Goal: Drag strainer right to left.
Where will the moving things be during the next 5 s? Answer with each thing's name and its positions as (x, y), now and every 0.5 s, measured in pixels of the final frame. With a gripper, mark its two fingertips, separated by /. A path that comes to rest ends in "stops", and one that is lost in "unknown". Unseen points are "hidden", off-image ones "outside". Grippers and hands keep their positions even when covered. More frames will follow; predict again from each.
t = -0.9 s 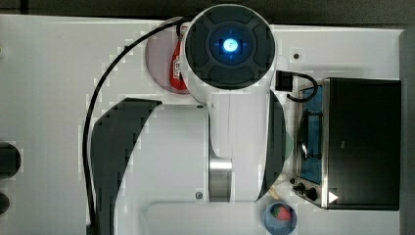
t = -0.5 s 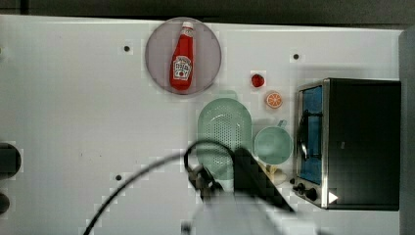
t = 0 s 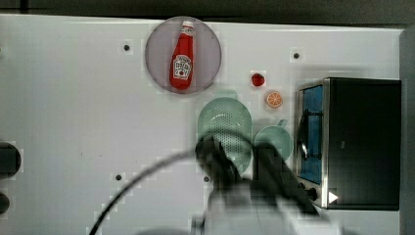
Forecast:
green oval strainer: (224, 138) (224, 138) (224, 138) (221, 137) (213, 136) (194, 139) (180, 146) (160, 140) (133, 132) (116, 132) (100, 134)
gripper: (245, 190)/(216, 147) (226, 167)/(208, 140) (217, 154)/(210, 127) (206, 147)/(203, 120) (194, 149)/(192, 122) (171, 152)/(170, 125) (156, 157)/(157, 130) (136, 148)/(137, 121) (113, 140)/(115, 114) (96, 138)/(98, 112) (82, 143)/(85, 117)

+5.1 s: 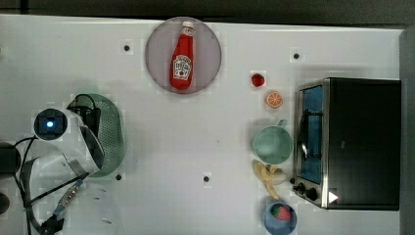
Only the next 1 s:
gripper: (79, 145)/(83, 119) (68, 148)/(69, 121) (73, 160)/(69, 131)

